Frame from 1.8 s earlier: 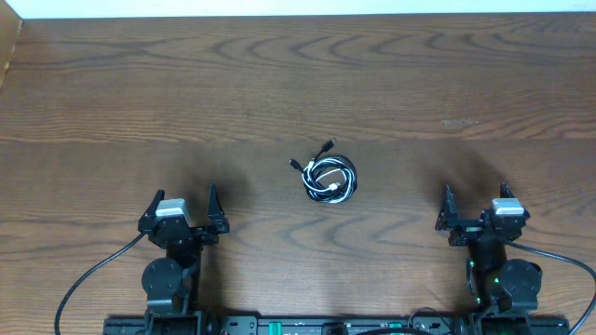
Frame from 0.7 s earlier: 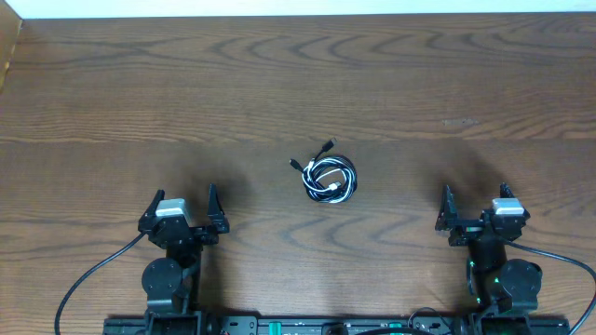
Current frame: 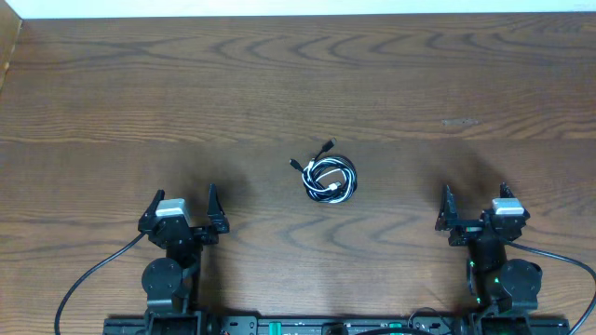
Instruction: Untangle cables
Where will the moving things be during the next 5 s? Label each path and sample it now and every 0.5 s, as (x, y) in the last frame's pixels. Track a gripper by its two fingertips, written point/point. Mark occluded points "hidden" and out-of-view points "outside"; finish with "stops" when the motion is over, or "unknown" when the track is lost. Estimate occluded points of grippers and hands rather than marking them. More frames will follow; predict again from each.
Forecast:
robot's left gripper: (165, 192)/(213, 187) (165, 192)/(213, 187) (165, 191)/(213, 187) (164, 190)/(213, 186) (162, 177)/(213, 176) (169, 132)/(222, 140) (225, 112)/(272, 129) (268, 125)/(307, 135) (223, 125)/(261, 117) stops
robot's right gripper: (446, 187)/(498, 185) (446, 187)/(498, 185) (446, 187)/(498, 185) (440, 188)/(492, 183) (433, 186)/(485, 173) (422, 142)/(471, 123) (416, 107)/(461, 90) (405, 112)/(431, 105) (348, 159)/(361, 156) (340, 190)/(351, 186) (341, 170)/(360, 165)

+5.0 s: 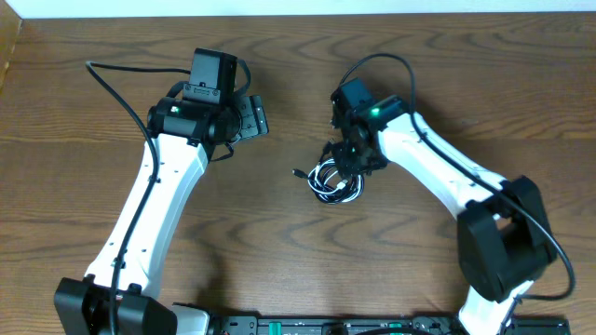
black cable: (334, 178) (334, 178) (334, 178) (334, 170) (387, 150) (421, 138) (424, 138) (424, 138) (425, 138) (409, 143) (394, 148)
white cable: (334, 181) (334, 181) (334, 181) (334, 173) (388, 153) (422, 140) (425, 140) (425, 140) (426, 140) (410, 146) (394, 152)
robot's left gripper: (222, 125)/(260, 117) (222, 125)/(260, 117) (222, 125)/(260, 117) (221, 129)/(260, 120) (220, 128)/(259, 120) (194, 122)/(232, 111) (299, 107)/(333, 110) (388, 123)/(420, 133) (402, 134)/(434, 145) (396, 137)/(417, 144) (370, 136)/(376, 137)
robot's right gripper: (341, 170)/(360, 165) (349, 172)/(365, 168) (351, 174)/(359, 172) (355, 172)/(355, 172) (387, 114)/(387, 114) (413, 102)/(413, 102) (461, 105)/(475, 109) (449, 116)/(465, 120) (465, 118)/(483, 123) (467, 121)/(490, 127) (450, 117)/(474, 122)

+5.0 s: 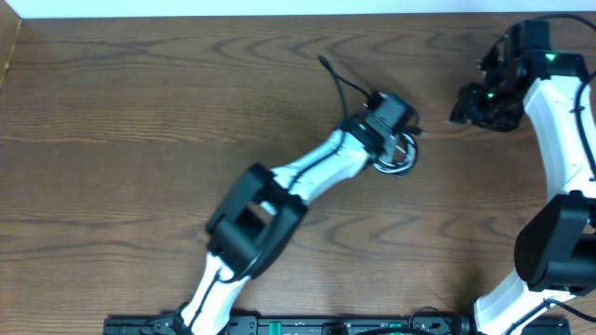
black cable: (394, 148) (355, 133) (345, 111) (340, 109) (343, 108) (341, 107) (347, 100) (351, 101) (359, 110) (362, 126) (348, 137)
white cable: (394, 152) (354, 134) (349, 110) (343, 107) (342, 106) (340, 105) (345, 97) (346, 95) (351, 99) (367, 122) (365, 143)
robot's left gripper: (370, 136)/(376, 137) (329, 107)/(335, 108) (333, 91)/(339, 92) (313, 57)/(319, 59) (316, 54)/(322, 55) (316, 52)/(322, 54) (299, 27)/(305, 28) outside outside (103, 5)/(105, 4) (222, 50)/(224, 50)
robot's right gripper: (450, 117)/(474, 122) (386, 101)/(404, 102) (370, 99)/(387, 98) (359, 87)/(375, 83) (352, 90)/(367, 88) (354, 99)/(364, 97) (367, 108)/(367, 108) (394, 120)/(394, 120) (401, 130)/(401, 130) (437, 143)/(437, 143) (379, 133)/(381, 133)

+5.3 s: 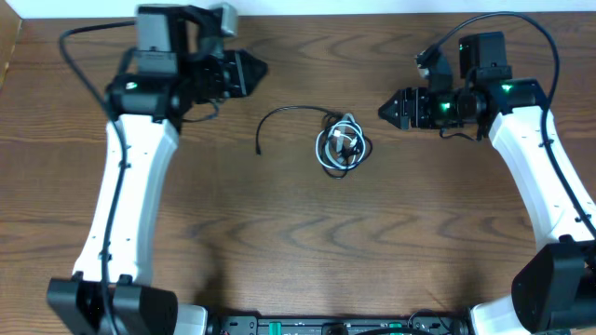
black cable: (333, 140) (333, 140) (336, 141) (337, 142) (339, 143) (344, 122) (346, 104) (343, 108) (329, 111) (310, 113) (307, 113)
white cable: (341, 143) (340, 143) (341, 145) (341, 145) (343, 146) (349, 121) (351, 101) (349, 106) (335, 110) (314, 112) (311, 112)
robot's left gripper: (264, 69)/(270, 68) (313, 110)/(328, 112) (319, 139)/(340, 143) (318, 142)/(333, 144) (328, 136)/(332, 137) (332, 111)/(333, 111) (330, 89)/(332, 89) (332, 90)/(333, 90) (329, 90)/(331, 90) (306, 92)/(308, 92) (306, 92)/(308, 92)
robot's right gripper: (382, 113)/(407, 115) (427, 106)/(457, 117) (435, 109)/(466, 120) (416, 118)/(448, 127) (414, 122)/(446, 131) (396, 113)/(423, 116) (374, 105)/(393, 103) (361, 107)/(375, 103) (354, 106)/(367, 105) (345, 109)/(360, 108) (327, 115)/(338, 112)

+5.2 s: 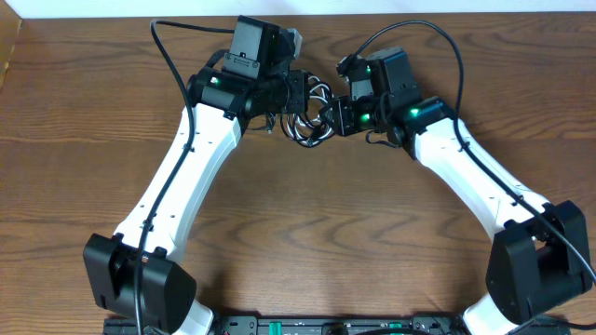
black cable: (305, 114) (303, 115) (318, 112) (314, 111) (309, 110) (316, 106) (312, 108) (321, 111) (349, 114) (368, 118) (346, 129)
white cable: (310, 113) (308, 114) (323, 112) (318, 113) (314, 111) (322, 108) (315, 110) (320, 112) (347, 112) (367, 119) (350, 131)
robot's left gripper: (306, 92)/(307, 92) (306, 92)/(307, 92) (302, 92)/(303, 92) (298, 93)/(300, 93) (318, 81)/(320, 81) (322, 83)/(323, 83) (321, 86)/(322, 86) (314, 87)/(316, 87) (239, 68)/(241, 68) (254, 76)/(256, 76) (289, 77)/(312, 80)
robot's right gripper: (321, 114)/(331, 111) (322, 114)/(324, 114) (338, 109)/(338, 109) (426, 90)/(426, 90) (397, 106)/(413, 104) (339, 119)/(353, 116) (321, 110)/(330, 108) (353, 128)/(353, 128) (414, 132)/(414, 132) (377, 132)/(377, 132) (365, 110)/(365, 110)

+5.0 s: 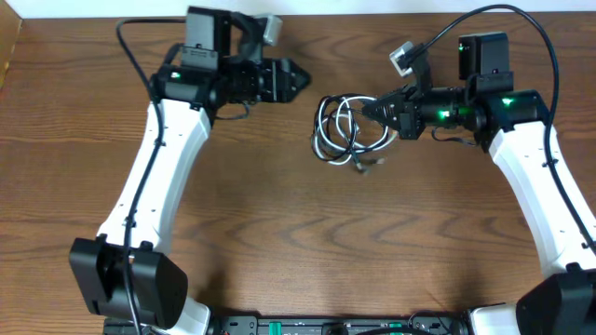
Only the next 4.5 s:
black cable: (346, 129) (350, 131) (355, 131) (355, 130) (336, 115) (316, 99) (313, 91) (308, 100) (308, 103) (318, 100)
white cable: (350, 131) (350, 133) (355, 135) (354, 133) (336, 120) (319, 106) (318, 97) (314, 106) (313, 108) (320, 104)
robot's left gripper: (289, 77)/(312, 80) (319, 99)/(339, 107) (332, 121)/(345, 126) (338, 128)/(338, 128) (309, 126)/(310, 126) (304, 100)/(305, 100) (300, 89)/(302, 89) (301, 93)/(302, 93) (307, 97)/(308, 97) (289, 101)/(291, 101)
robot's right gripper: (365, 110)/(365, 110) (365, 113)/(365, 113) (366, 113)/(366, 113) (368, 108)/(368, 108) (463, 53)/(463, 53) (399, 81)/(418, 85) (351, 86)/(374, 89) (318, 93)/(337, 97) (318, 97)/(319, 97) (325, 97)/(325, 97)

